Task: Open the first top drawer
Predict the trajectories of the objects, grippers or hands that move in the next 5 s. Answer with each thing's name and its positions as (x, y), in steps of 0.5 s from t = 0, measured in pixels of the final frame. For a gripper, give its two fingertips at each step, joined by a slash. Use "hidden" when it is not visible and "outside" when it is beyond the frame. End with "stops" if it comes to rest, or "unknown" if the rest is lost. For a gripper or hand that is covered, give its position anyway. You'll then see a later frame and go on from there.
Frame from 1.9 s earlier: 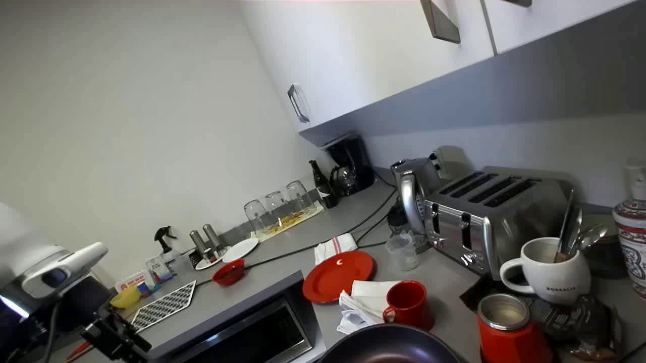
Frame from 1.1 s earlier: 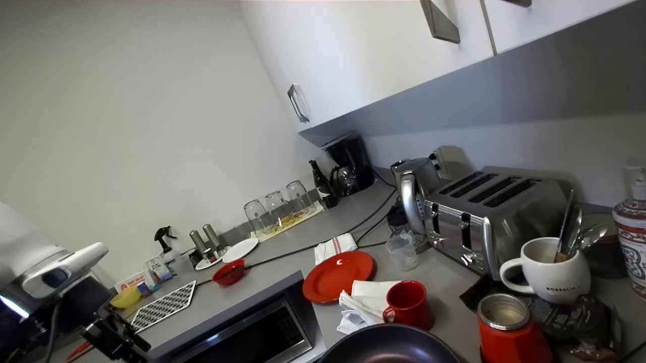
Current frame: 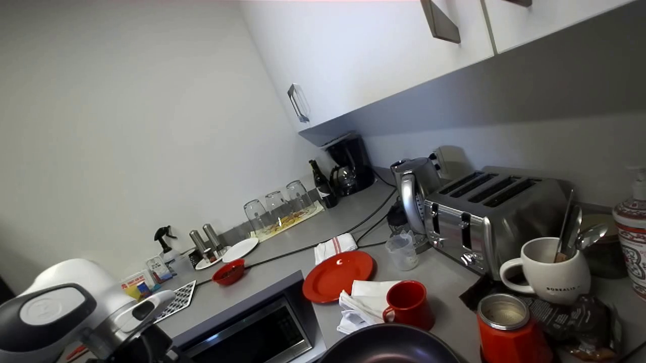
gripper: outside (230, 362)/outside (240, 354)/outside (267, 362)/outside (273, 351)/outside (271, 355)/outside (272, 358)/outside outside outside (279, 357)/outside (295, 346)/outside

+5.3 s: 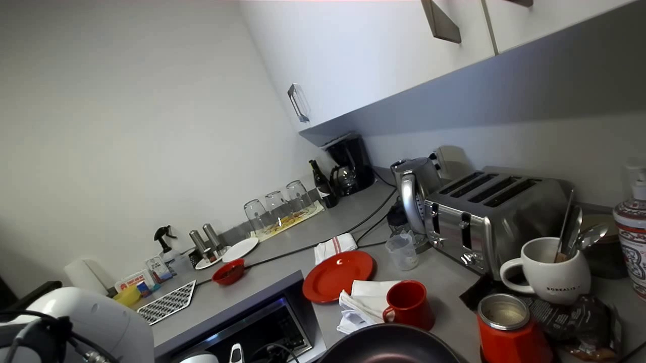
gripper: (304, 342)/outside (314, 343)/outside (313, 334)/(320, 359) (310, 333)/(317, 356) (311, 334)/(318, 358) (314, 337)/(321, 361) (319, 330)/(325, 354) (324, 336)/(330, 359) (330, 336)/(336, 358) (336, 340)/(339, 350) (335, 342)/(337, 346)

